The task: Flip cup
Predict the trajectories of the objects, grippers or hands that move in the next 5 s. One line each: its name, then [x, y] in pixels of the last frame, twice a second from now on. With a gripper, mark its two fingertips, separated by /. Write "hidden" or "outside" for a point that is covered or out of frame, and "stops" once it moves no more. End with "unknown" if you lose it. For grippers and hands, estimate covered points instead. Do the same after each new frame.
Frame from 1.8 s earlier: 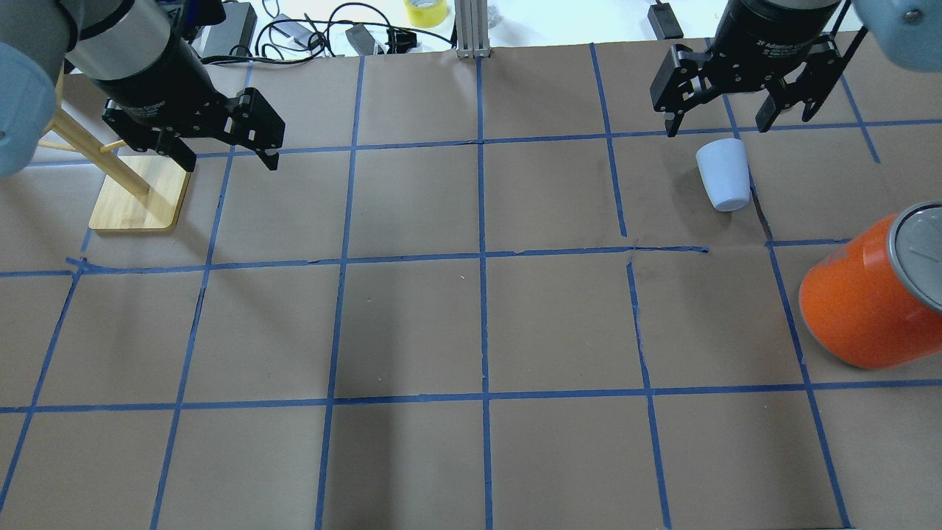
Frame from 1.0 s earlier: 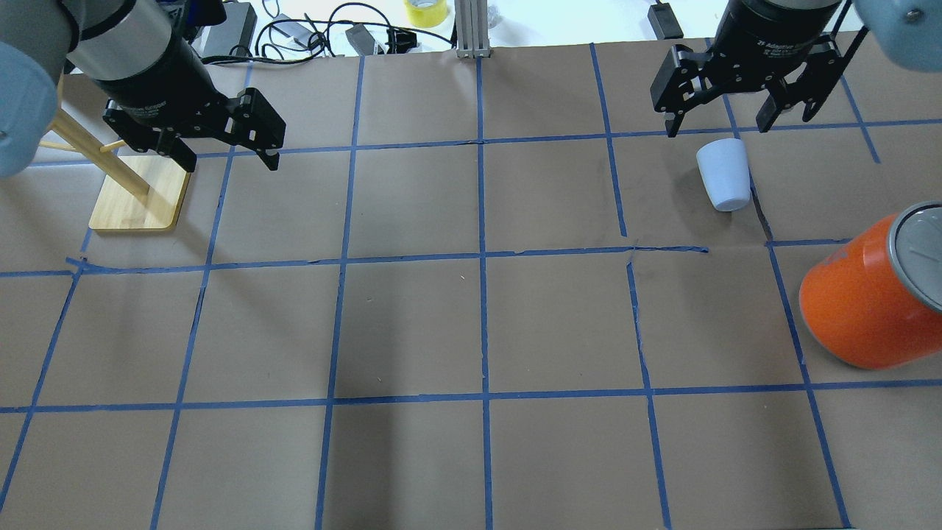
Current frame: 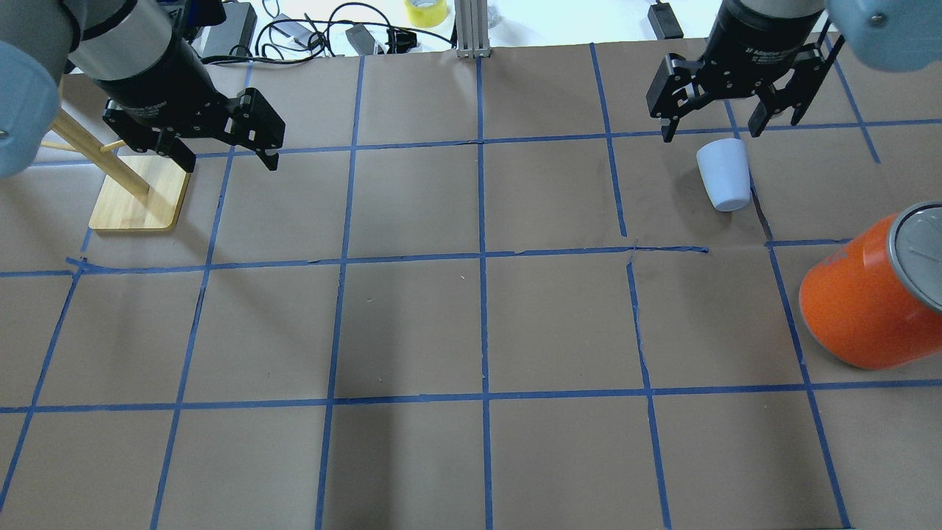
pale blue cup: [724, 174] [724, 174] [725, 174] [725, 175] [721, 173] [718, 172] [714, 170] [707, 168] [701, 166] stops
robot's right gripper: [670, 136]/[749, 132] [687, 149]/[752, 143] [698, 181]/[754, 173] [698, 188]/[751, 179] [694, 192]/[745, 182] [696, 185]/[747, 177] [696, 180]/[742, 175] [711, 174]/[731, 168] [719, 167]/[719, 167] [708, 164]/[715, 160] [681, 167]/[705, 159]

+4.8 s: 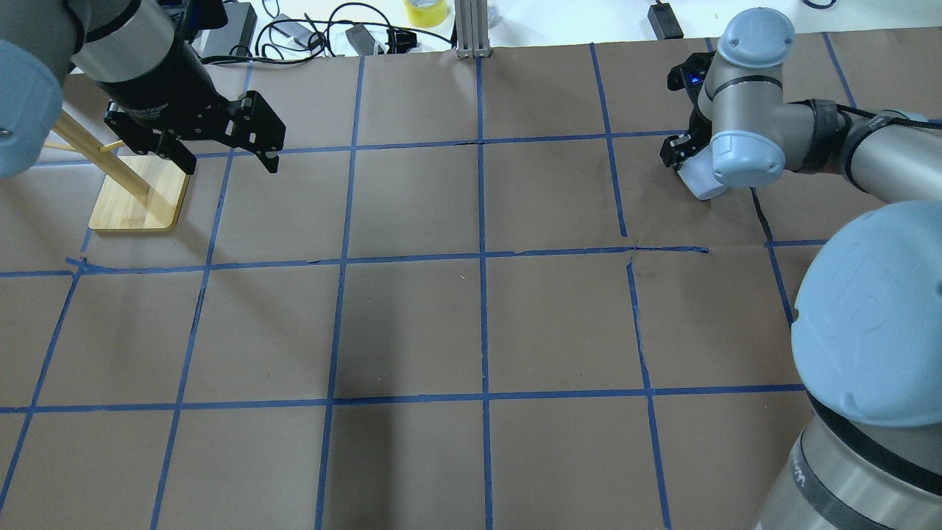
pale blue cup: [698, 168] [691, 165] [685, 163] [679, 161] [621, 163] [581, 172] [496, 189] [444, 201] stops
robot's right gripper: [688, 163]/[708, 155] [679, 175]/[702, 166] [685, 168]/[695, 165] [674, 173]/[682, 167] [618, 180]/[623, 171] [549, 191]/[549, 181] [470, 196]/[470, 186] [442, 209]/[442, 199] [440, 216]/[441, 206] [438, 237]/[443, 191] [443, 218]/[449, 170]

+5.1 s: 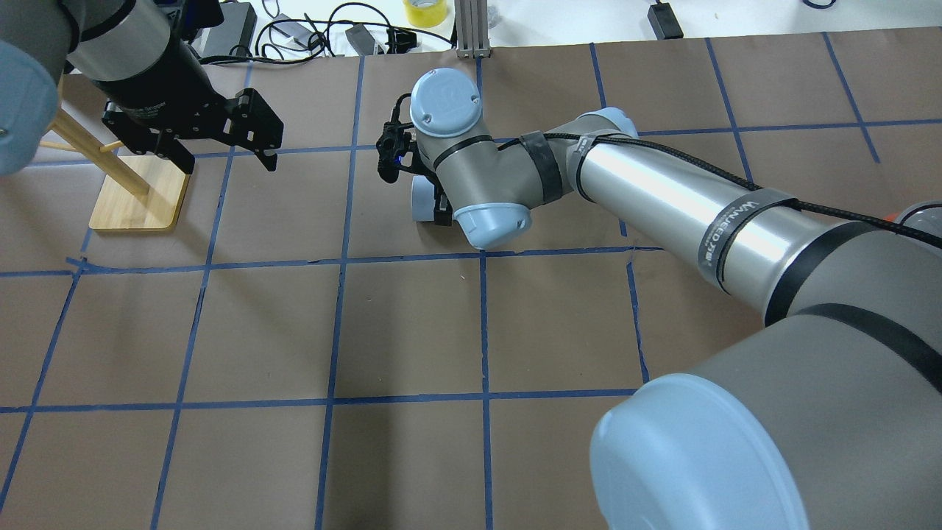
robot's left gripper: [196, 168]/[271, 164] [198, 169]/[272, 165] [199, 169]/[273, 165] [199, 170]/[273, 167] [226, 179]/[295, 172] [307, 178]/[359, 158] [355, 178]/[394, 154] [383, 188]/[415, 164] [405, 199]/[431, 173] [415, 207]/[436, 184] [431, 209]/[444, 196]
robot's right gripper: [446, 212]/[453, 164] [499, 171]/[511, 118] [607, 128]/[631, 73] [700, 117]/[759, 77] [698, 114]/[777, 104] [676, 122]/[753, 121] [671, 125]/[747, 125] stops

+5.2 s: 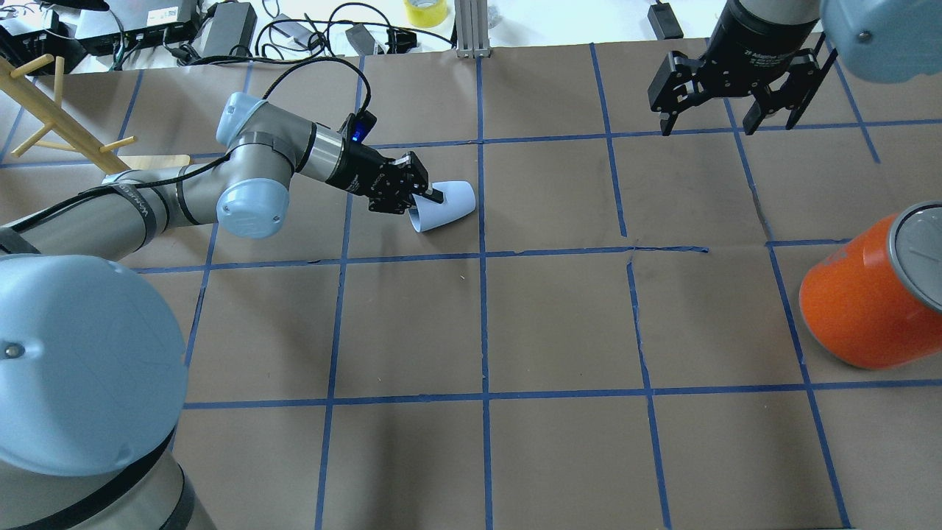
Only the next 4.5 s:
pale blue cup: [443, 206] [414, 202] [388, 188] [304, 178] [284, 173] [270, 175] stops
robot's left gripper: [433, 204]/[440, 197] [420, 192]/[423, 189] [373, 178]/[376, 177] [309, 172]/[312, 172] [297, 170]/[300, 171] [286, 176]/[289, 177] [286, 180]/[295, 181] [245, 132]/[295, 137] [216, 128]/[285, 127] [238, 185]/[313, 175]

